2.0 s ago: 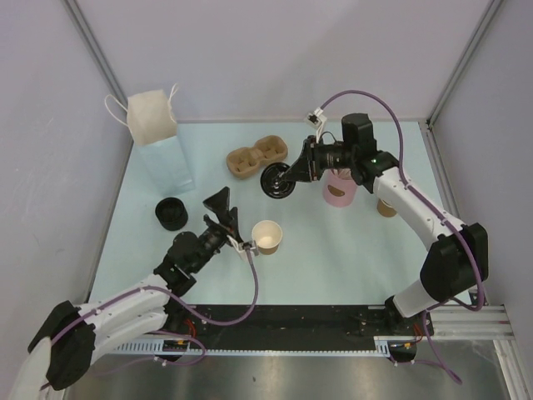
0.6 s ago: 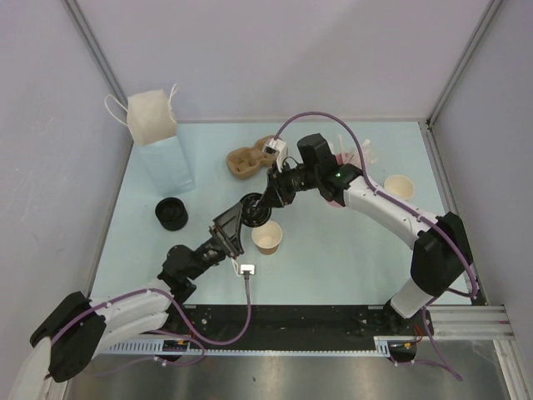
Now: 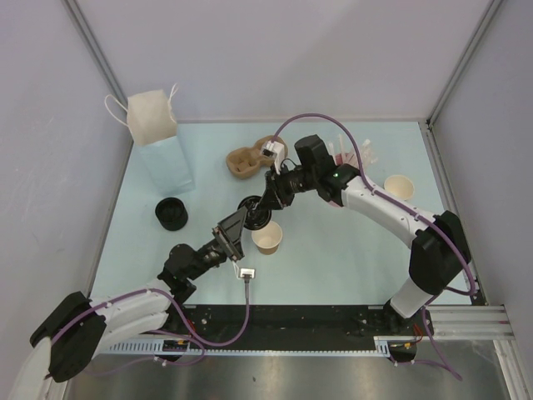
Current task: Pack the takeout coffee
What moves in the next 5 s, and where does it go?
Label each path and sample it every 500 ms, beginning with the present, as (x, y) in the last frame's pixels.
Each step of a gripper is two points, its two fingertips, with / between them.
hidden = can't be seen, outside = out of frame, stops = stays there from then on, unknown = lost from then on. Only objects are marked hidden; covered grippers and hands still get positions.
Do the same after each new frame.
black plastic cup lid: (254, 212) (252, 212) (249, 210) (250, 195) (254, 190) (254, 189) (259, 199) (263, 208) stops
robot's left gripper: (247, 209)/(247, 211) (250, 212)/(249, 214) (248, 211)/(249, 212) (245, 203)/(246, 207) (251, 189)/(254, 196) (249, 189)/(252, 195) (259, 191)/(261, 196) (261, 210)/(262, 214) (261, 212)/(263, 215) stops
robot's right gripper: (257, 208)/(259, 205) (254, 209)/(256, 205) (253, 208)/(258, 197) (289, 170)/(300, 157) (289, 182)/(300, 164) (296, 218)/(298, 191) (286, 231)/(284, 205) (275, 236)/(271, 212) (267, 240)/(263, 220) (266, 236)/(263, 220) (265, 235)/(262, 222)

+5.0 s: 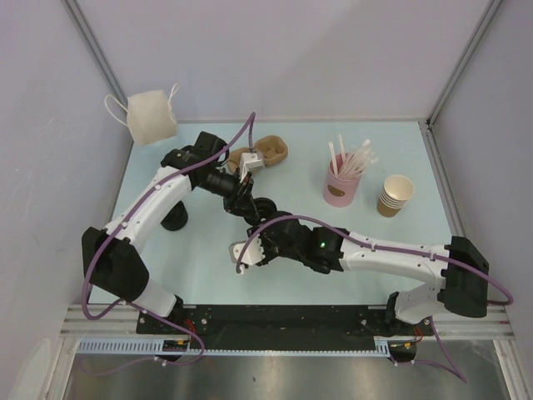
black plastic cup lid: (261, 212) (261, 212) (260, 213) (261, 214) (265, 215) (268, 215) (269, 217) (267, 223) (268, 227) (267, 233) (266, 233)
robot's left gripper: (259, 214)/(260, 218) (260, 215)/(260, 219) (259, 217)/(260, 220) (258, 217)/(259, 221) (252, 206)/(255, 216) (232, 181)/(242, 199) (206, 175)/(223, 199) (206, 188)/(222, 216) (204, 198)/(221, 226) (207, 201)/(223, 228) (207, 201)/(223, 228)
robot's right gripper: (265, 236)/(262, 222) (269, 240)/(264, 223) (265, 236)/(262, 224) (260, 227)/(260, 227) (264, 232)/(264, 231) (273, 238)/(273, 238) (272, 223)/(272, 222) (268, 230)/(268, 230) (269, 233)/(269, 233) (266, 240)/(266, 240) (266, 240)/(266, 240)

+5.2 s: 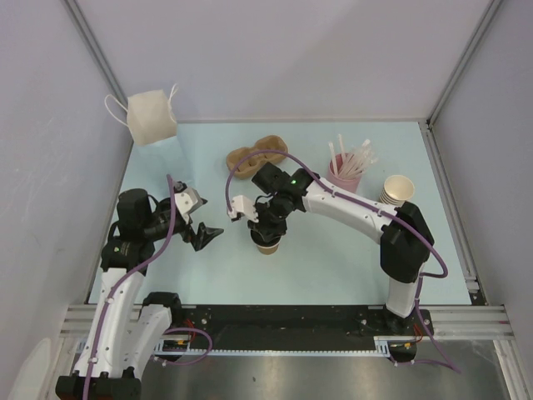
robot's left gripper: (208, 202)/(223, 229) (207, 202)/(223, 229) (207, 202)/(223, 229) (207, 202)/(222, 229) (207, 202)/(222, 229) (206, 202)/(222, 228) (206, 202)/(222, 228) (206, 202)/(222, 229) (207, 203)/(222, 229) (208, 204)/(223, 230) (221, 208)/(232, 232)
robot's right gripper: (266, 239)/(266, 239) (265, 240)/(265, 240) (266, 239)/(266, 239) (268, 242)/(268, 242) (266, 240)/(266, 240) (266, 241)/(266, 241) (267, 240)/(267, 240) (267, 242)/(267, 242) (267, 246)/(266, 240) (268, 244)/(267, 229) (285, 227)/(287, 203)

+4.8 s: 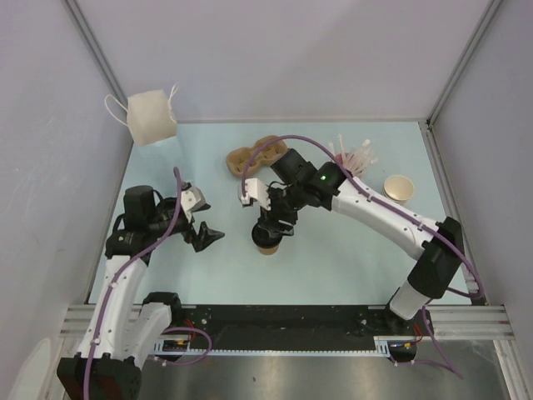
robot's left gripper: (211, 207)/(224, 233) (234, 202)/(244, 222) (251, 209)/(262, 223) (255, 212)/(266, 227) (258, 214)/(268, 228) (260, 217)/(270, 233) (262, 221)/(271, 236) (264, 228)/(272, 241) (261, 223)/(269, 234) stops
robot's right gripper: (271, 235)/(270, 214) (299, 212)/(305, 188) (306, 229)/(311, 206) (305, 232)/(309, 208) (304, 232)/(308, 208) (302, 233)/(307, 210) (292, 231)/(298, 212) (289, 226)/(293, 219) (285, 226)/(287, 221) (282, 227)/(283, 225) (279, 228)/(280, 227)

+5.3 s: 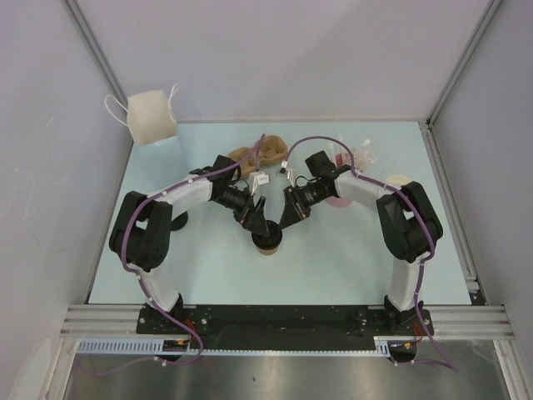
robot's left gripper: (260, 225)/(269, 235) (261, 225)/(269, 235) (260, 225)/(269, 235) (260, 225)/(268, 234) (259, 225)/(267, 234) (259, 225)/(267, 234) (258, 224)/(266, 234) (256, 221)/(264, 232) (256, 209)/(264, 221) (234, 211)/(245, 223) (236, 218)/(245, 228)
robot's right gripper: (279, 228)/(279, 228) (280, 225)/(282, 223) (280, 226)/(283, 221) (279, 245)/(284, 237) (279, 241)/(284, 233) (278, 240)/(284, 232) (278, 222)/(283, 217) (271, 229)/(276, 224) (270, 230)/(275, 225) (264, 230)/(272, 224) (261, 230)/(266, 226)

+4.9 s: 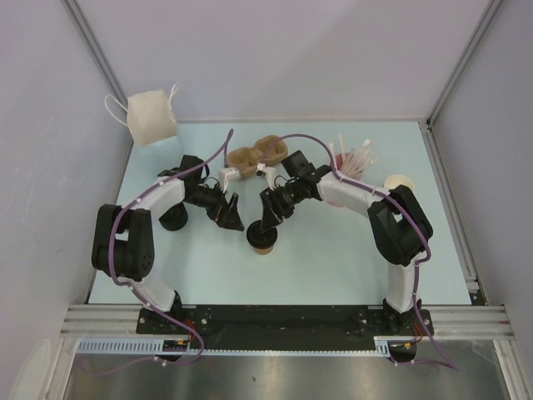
robot's left gripper: (234, 217)/(244, 228) (238, 220)/(246, 230) (241, 222)/(250, 232) (239, 224)/(250, 232) (243, 207)/(255, 219) (243, 213)/(254, 224) (245, 211)/(254, 219) (247, 214)/(256, 223) (246, 213)/(257, 224) (239, 206)/(252, 220) (235, 217)/(246, 237)

